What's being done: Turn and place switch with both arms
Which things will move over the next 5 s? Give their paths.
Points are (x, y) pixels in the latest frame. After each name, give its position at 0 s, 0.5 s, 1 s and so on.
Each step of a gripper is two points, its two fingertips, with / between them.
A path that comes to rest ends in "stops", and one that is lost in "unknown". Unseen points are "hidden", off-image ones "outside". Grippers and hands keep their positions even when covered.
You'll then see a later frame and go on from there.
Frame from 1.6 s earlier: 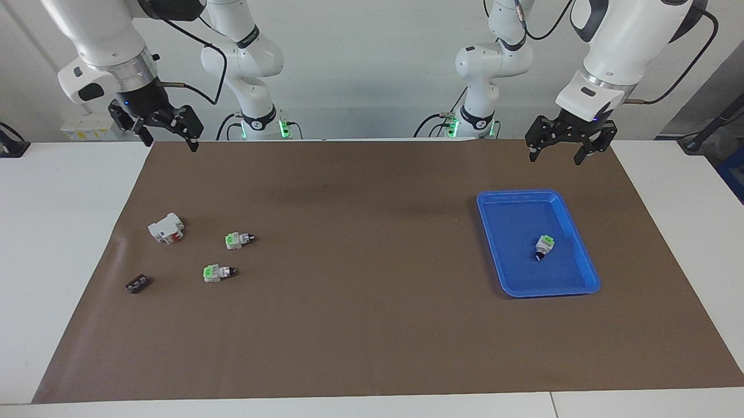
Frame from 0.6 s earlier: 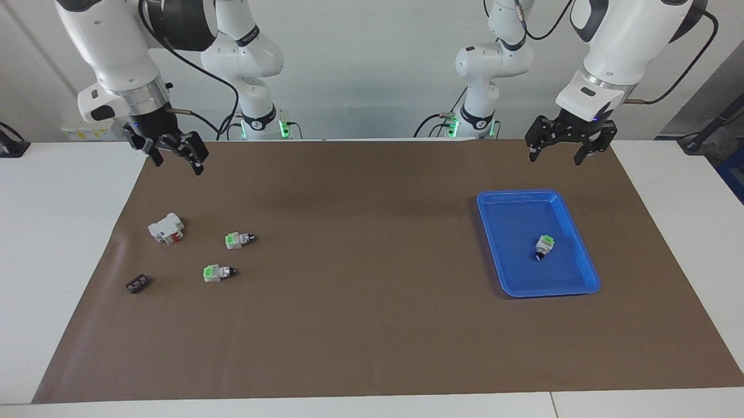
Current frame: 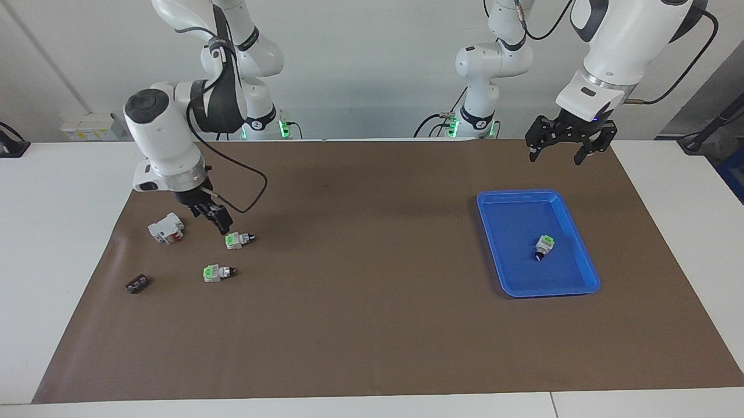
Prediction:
green and white rotary switch: (239, 240) (239, 240) (239, 240) (239, 240) (239, 240) (238, 238) (262, 214) (330, 184) (404, 164) (416, 163) (416, 163)
robot's left gripper: (535, 158)/(576, 161) (535, 158)/(576, 161) (535, 158)/(576, 161) (535, 158)/(576, 161) (535, 158)/(576, 161) (535, 158)/(576, 161) (534, 158)/(576, 161) (524, 162)/(565, 166) (483, 154)/(515, 166) (452, 138)/(475, 154) (434, 135)/(450, 151)
robot's right gripper: (199, 215)/(225, 232) (221, 226)/(240, 246) (223, 227)/(238, 248) (225, 231)/(240, 251) (230, 232)/(243, 252) (235, 238)/(242, 247) (262, 213)/(267, 223) (331, 182)/(334, 194) (405, 162)/(408, 174) (416, 160)/(419, 171) (416, 160)/(419, 171)

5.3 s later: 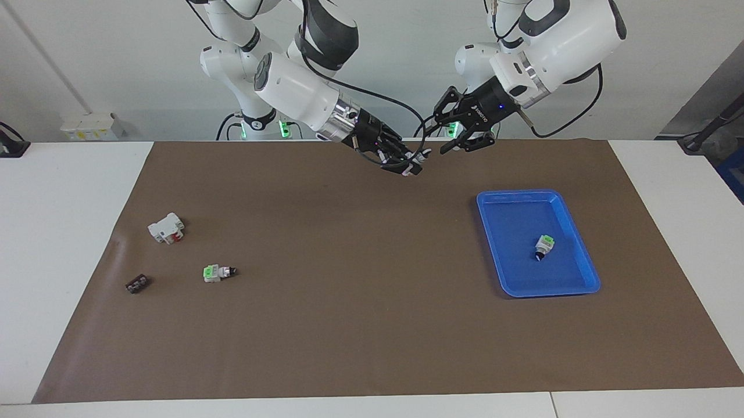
robot's left gripper: (425, 134)/(441, 150) (419, 140)/(431, 153) (420, 144)/(429, 154) (424, 148)/(426, 151) (423, 148)/(426, 151) (421, 148)/(424, 150) (419, 147)/(421, 148) (419, 147)/(421, 147) (422, 151)/(422, 148) (423, 153)/(423, 150) (428, 158)/(428, 156)

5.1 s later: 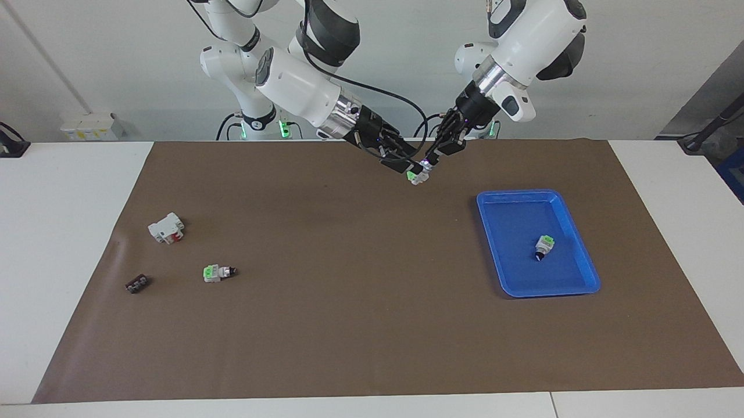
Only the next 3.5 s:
green and white rotary switch: (420, 173) (448, 193) (508, 209) (520, 216) (501, 226) stops
robot's left gripper: (430, 159)/(430, 157) (456, 180)/(457, 178) (516, 197)/(518, 196) (528, 206)/(531, 205) (529, 201)/(556, 201) (542, 163)/(581, 165) (547, 155)/(588, 159) (551, 165)/(594, 168)
robot's right gripper: (414, 154)/(420, 170) (373, 170)/(390, 184) (275, 207)/(307, 214) (212, 192)/(250, 199) (136, 153)/(177, 161) (135, 155)/(177, 161) (144, 152)/(187, 157) (153, 147)/(195, 151)

